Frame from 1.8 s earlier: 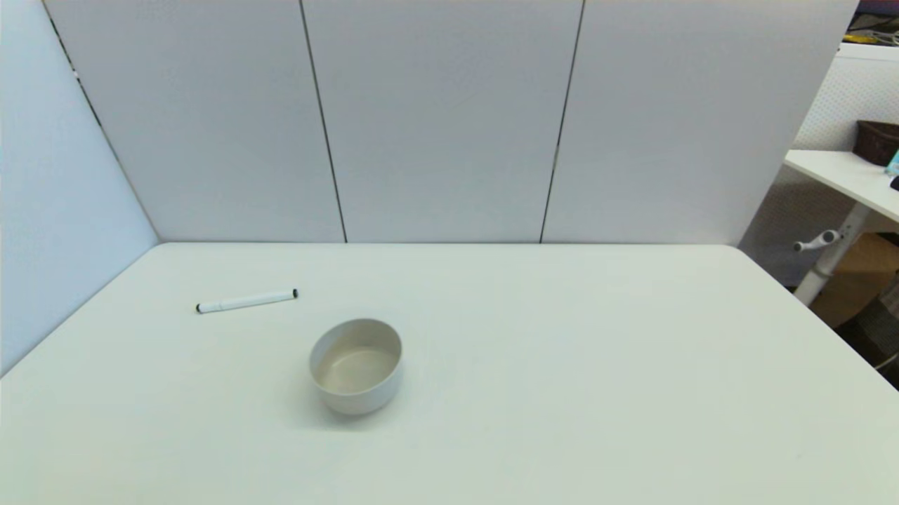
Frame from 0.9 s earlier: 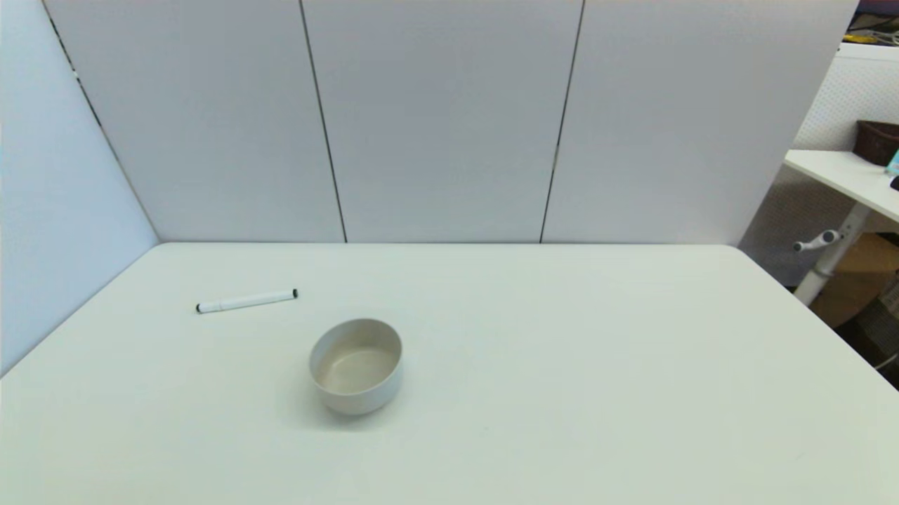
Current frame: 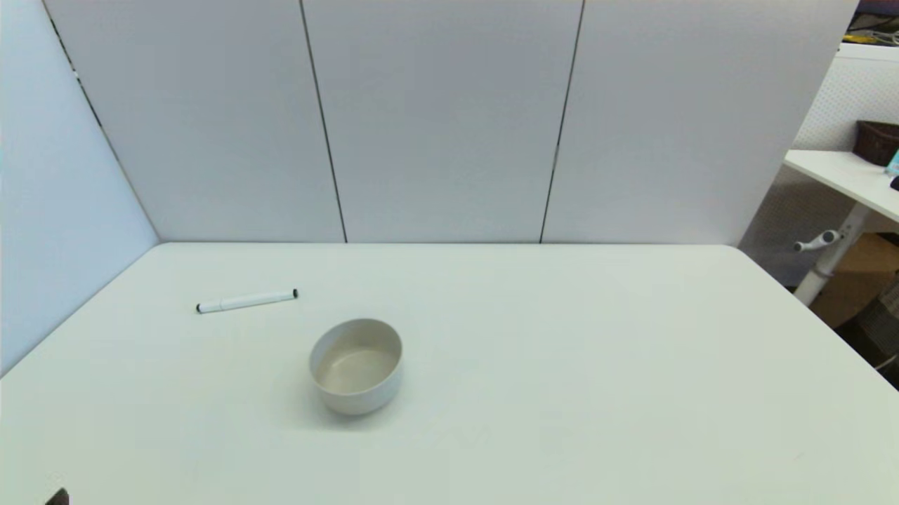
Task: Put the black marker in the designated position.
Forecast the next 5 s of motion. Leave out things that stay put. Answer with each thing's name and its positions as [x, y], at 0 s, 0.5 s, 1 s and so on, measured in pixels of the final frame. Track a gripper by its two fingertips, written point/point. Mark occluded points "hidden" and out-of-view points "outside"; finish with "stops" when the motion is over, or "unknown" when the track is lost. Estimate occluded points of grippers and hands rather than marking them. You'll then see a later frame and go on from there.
robot's left gripper: outside/[62, 494] [43, 316]/[144, 325] [176, 268]/[242, 288] [214, 270]/[245, 307] [230, 275]/[243, 310] [240, 272]/[248, 308] [244, 280]/[251, 316] stops

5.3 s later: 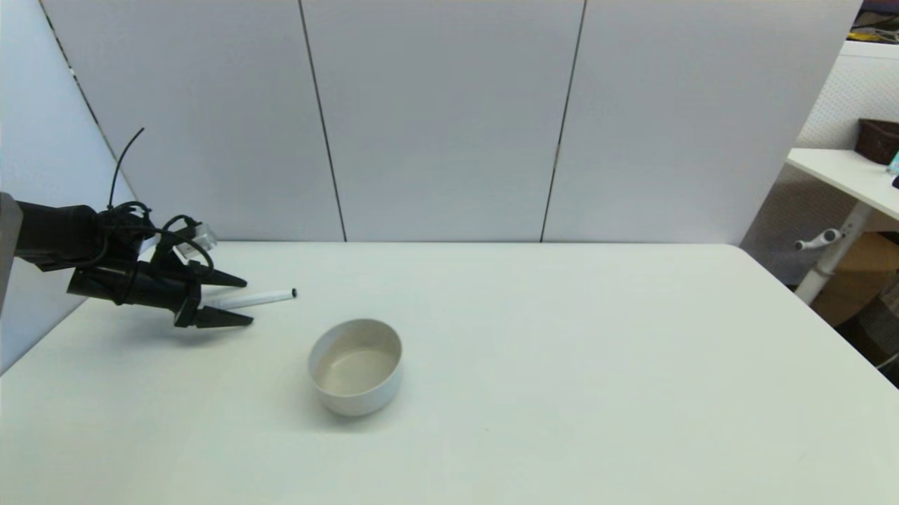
white marker with black ends: [247, 300] [247, 300] [243, 299] [254, 255] [355, 227] [395, 231] [426, 264] [445, 306] [451, 327] [452, 334] [453, 342]
robot's left gripper: [247, 285]/[253, 320] [248, 290]/[251, 310] [248, 295]/[248, 298] [255, 252]/[255, 256] [354, 222]/[356, 226] [405, 217]/[411, 219] [424, 261]/[431, 260] [446, 307]/[453, 305] [453, 325]/[460, 324] [454, 330]/[460, 328] [445, 331]/[469, 326]

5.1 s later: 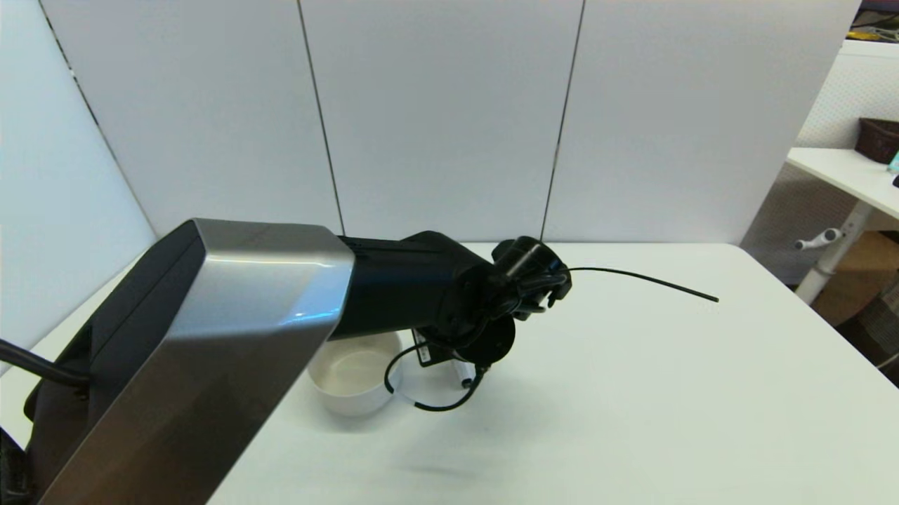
robot's left gripper: [440, 332]/[473, 324] [425, 283]/[485, 272] [346, 199]/[421, 211] [270, 194]/[320, 235] [155, 224]/[228, 263] outside/[91, 369] outside/[79, 504] outside outside stops

